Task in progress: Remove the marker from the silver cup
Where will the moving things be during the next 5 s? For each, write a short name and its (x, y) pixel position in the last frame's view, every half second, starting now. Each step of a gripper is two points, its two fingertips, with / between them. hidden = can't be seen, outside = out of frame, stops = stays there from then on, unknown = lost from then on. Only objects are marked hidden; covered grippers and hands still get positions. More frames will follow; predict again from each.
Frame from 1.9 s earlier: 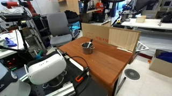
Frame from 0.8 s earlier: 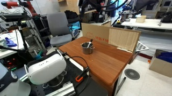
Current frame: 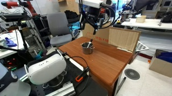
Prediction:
black and white marker: (89, 45) (89, 45) (89, 45) (89, 45) (89, 45) (89, 45) (90, 43) (91, 38) (92, 35) (94, 35) (97, 40)
gripper: (94, 34)/(83, 30) (94, 38)/(85, 34) (94, 41)/(86, 37) (94, 42)/(86, 38) (94, 44)/(88, 41) (93, 43)/(91, 42) (92, 43)/(90, 42) (92, 39)/(90, 38) (98, 31)/(95, 30) (101, 32)/(98, 31) (104, 38)/(101, 37)

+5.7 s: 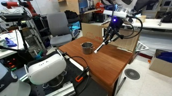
black and white marker: (100, 47) (101, 50) (101, 52) (101, 54) (101, 56) stops
gripper: (106, 45)/(104, 44) (106, 49)/(104, 48) (106, 51)/(104, 50) (106, 53)/(104, 52) (109, 54)/(104, 51) (112, 53)/(103, 48) (114, 51)/(104, 46) (117, 45)/(107, 41) (122, 36)/(111, 33) (119, 31)/(107, 28) (110, 31)/(99, 28)

